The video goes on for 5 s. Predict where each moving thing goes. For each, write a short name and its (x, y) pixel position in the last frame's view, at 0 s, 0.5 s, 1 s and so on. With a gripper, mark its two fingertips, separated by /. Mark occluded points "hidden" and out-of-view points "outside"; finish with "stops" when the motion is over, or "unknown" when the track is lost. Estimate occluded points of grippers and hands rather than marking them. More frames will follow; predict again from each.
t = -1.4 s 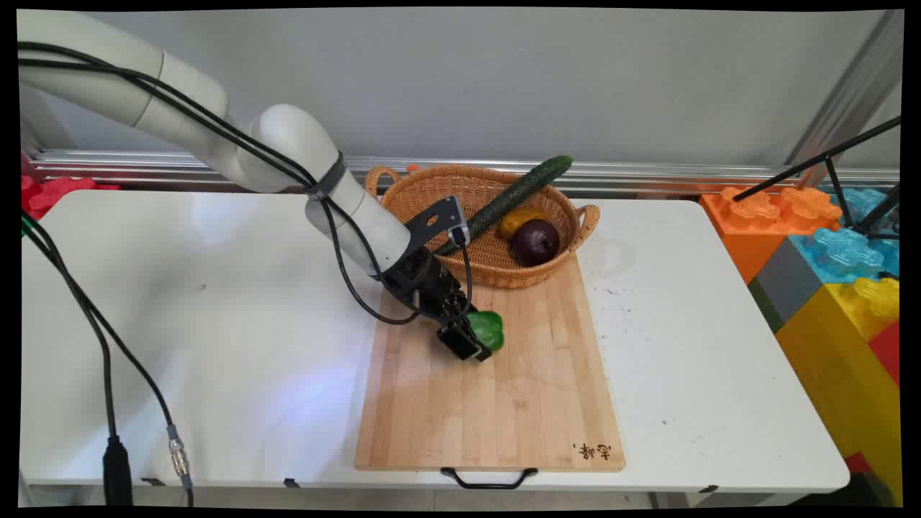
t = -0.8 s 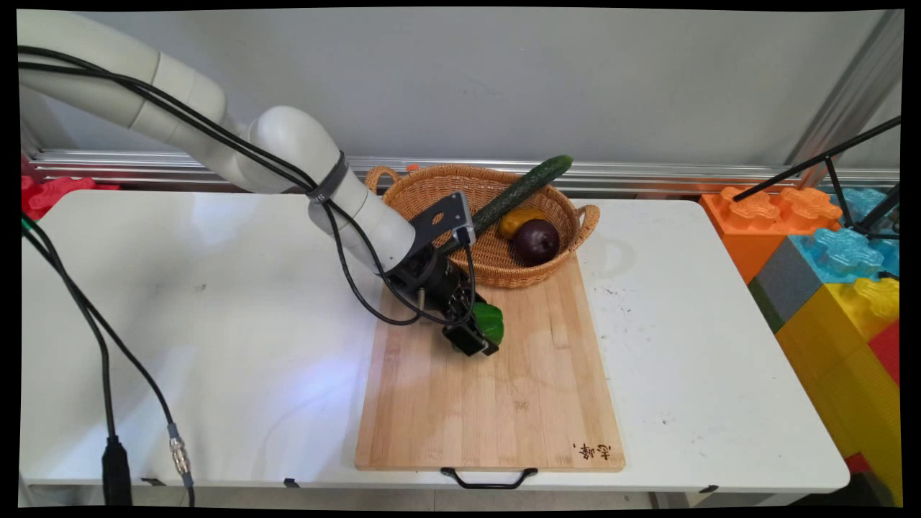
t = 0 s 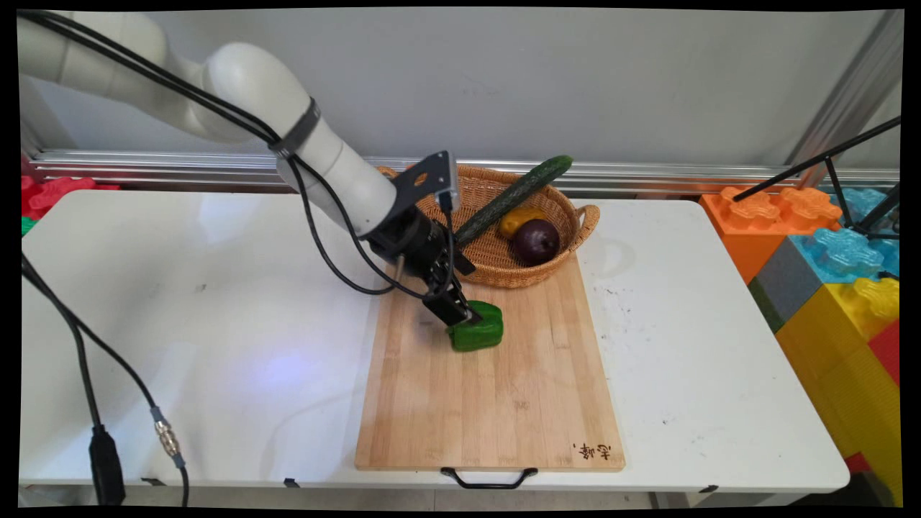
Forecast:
long green cucumber: (505, 203) (505, 203) (505, 203) (505, 203) (505, 203) (505, 203) (500, 200) (505, 166) (530, 192) (510, 284) (499, 331)
black robot gripper: (476, 319)/(471, 269) (467, 300)/(462, 250) (473, 255)/(462, 210) (477, 217)/(457, 183) (482, 223)/(460, 194) (486, 233)/(468, 210) (480, 227)/(468, 211) (484, 196)/(472, 180) (496, 225)/(485, 206) (469, 315)/(463, 289) (456, 359)/(453, 328)

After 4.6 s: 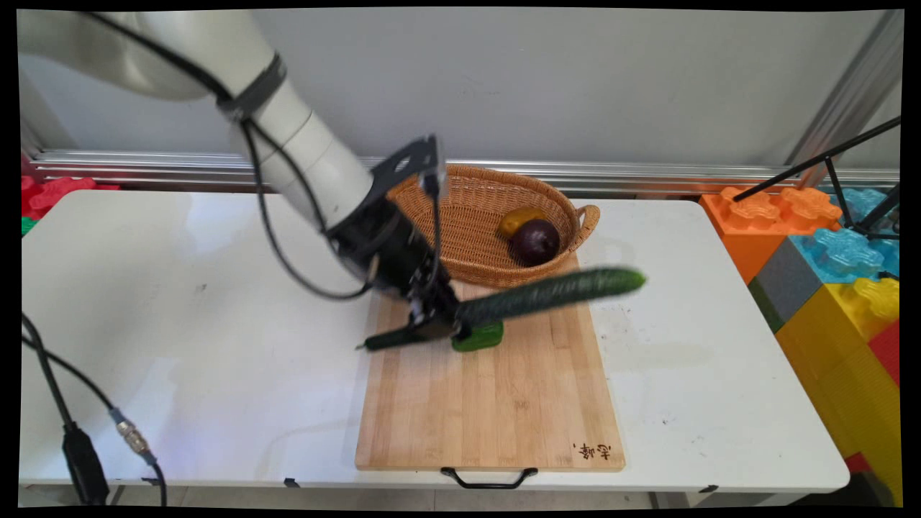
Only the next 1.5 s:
long green cucumber: (505, 304) (497, 338) (489, 373) (484, 396)
black robot gripper: (462, 334)/(458, 307) (455, 366)/(452, 333) (448, 397)/(447, 360) (443, 419)/(443, 378)

